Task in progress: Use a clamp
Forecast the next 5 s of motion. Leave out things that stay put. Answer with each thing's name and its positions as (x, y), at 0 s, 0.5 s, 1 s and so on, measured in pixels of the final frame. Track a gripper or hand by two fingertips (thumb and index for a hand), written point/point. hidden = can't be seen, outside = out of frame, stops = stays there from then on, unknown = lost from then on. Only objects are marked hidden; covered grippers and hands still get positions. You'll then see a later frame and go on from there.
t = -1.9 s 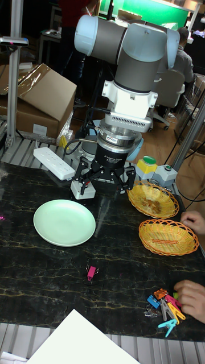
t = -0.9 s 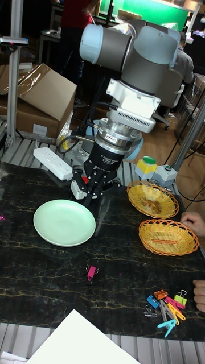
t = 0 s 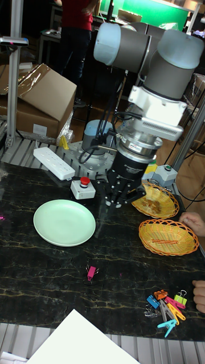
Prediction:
robot gripper: (108, 215)/(111, 216) (114, 215)/(117, 216) (118, 219)/(122, 220) (118, 224)/(123, 226) (107, 236)/(122, 240) (96, 247)/(120, 253) (85, 257)/(111, 265) (79, 262)/(104, 271) (79, 262)/(104, 272) (79, 262)/(103, 272) (80, 263)/(103, 274)

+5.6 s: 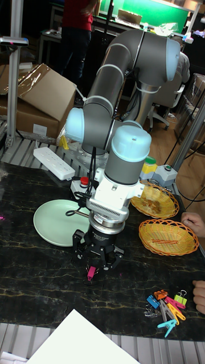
pink binder clip: (92, 273) (91, 273) (91, 273) (90, 269) (86, 258) (84, 250) (84, 240) (86, 240) (87, 240) (80, 240) (68, 241)
pale green plate: (64, 223) (64, 223) (64, 223) (64, 223) (64, 223) (64, 223) (93, 224) (96, 232) (100, 240) (90, 239) (73, 234)
orange-rimmed wicker basket: (168, 238) (168, 238) (168, 238) (168, 237) (168, 236) (168, 235) (171, 237) (178, 244) (184, 251) (185, 253) (183, 254)
robot gripper: (80, 265)/(103, 275) (82, 266)/(101, 274) (85, 267)/(98, 273) (85, 264)/(95, 268) (83, 253)/(92, 258) (81, 245)/(89, 249) (82, 237)/(89, 241) (82, 238)/(91, 240) (83, 238)/(92, 239) (77, 239)/(85, 238) (65, 239)/(73, 237)
hand (farther from camera) on the left: (184, 221)/(181, 222) (184, 221)/(181, 222) (184, 221)/(181, 222) (171, 223)/(168, 223) (140, 226)/(133, 224) (115, 229)/(106, 225) (128, 248)/(115, 246) (131, 243)/(119, 241) (133, 238)/(122, 237) (130, 237)/(117, 235) (123, 237)/(107, 233)
hand (nearer to camera) on the right: (200, 286)/(193, 283) (200, 286)/(193, 283) (200, 286)/(193, 283) (191, 278)/(184, 275) (170, 258)/(161, 257) (153, 242)/(143, 243) (158, 243)/(147, 244) (162, 245)/(149, 245) (165, 247)/(152, 246) (164, 248)/(151, 247) (162, 248)/(149, 247)

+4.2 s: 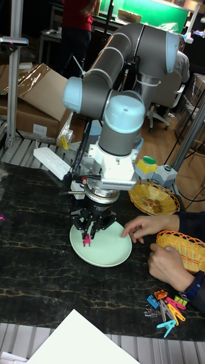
pink binder clip: (87, 240) (75, 240) (63, 241) (58, 242) (75, 244) (92, 246) (79, 247) (67, 248) (61, 248) stops
pale green plate: (101, 241) (83, 237) (66, 232) (66, 232) (66, 232) (68, 231) (74, 231) (80, 231) (82, 232) stops
orange-rimmed wicker basket: (185, 252) (184, 253) (183, 254) (183, 254) (182, 255) stops
robot gripper: (84, 238)/(92, 239) (72, 239)/(80, 238) (60, 239)/(69, 237) (55, 240)/(64, 238) (72, 242)/(80, 241) (88, 243)/(97, 244) (77, 245)/(84, 243) (65, 246)/(72, 243) (61, 247)/(67, 242) stops
hand (farther from camera) on the left: (134, 237)/(123, 236) (127, 237)/(113, 234) (120, 237)/(103, 232) (123, 240)/(111, 240) (116, 240)/(106, 238) (108, 239)/(98, 232) (110, 239)/(104, 231) (113, 238)/(109, 231) (113, 238)/(111, 232) (113, 238)/(110, 233) (113, 239)/(110, 234)
hand (nearer to camera) on the right: (166, 248)/(152, 246) (163, 248)/(150, 247) (161, 248)/(148, 248) (160, 248)/(148, 248) (159, 248)/(147, 248) stops

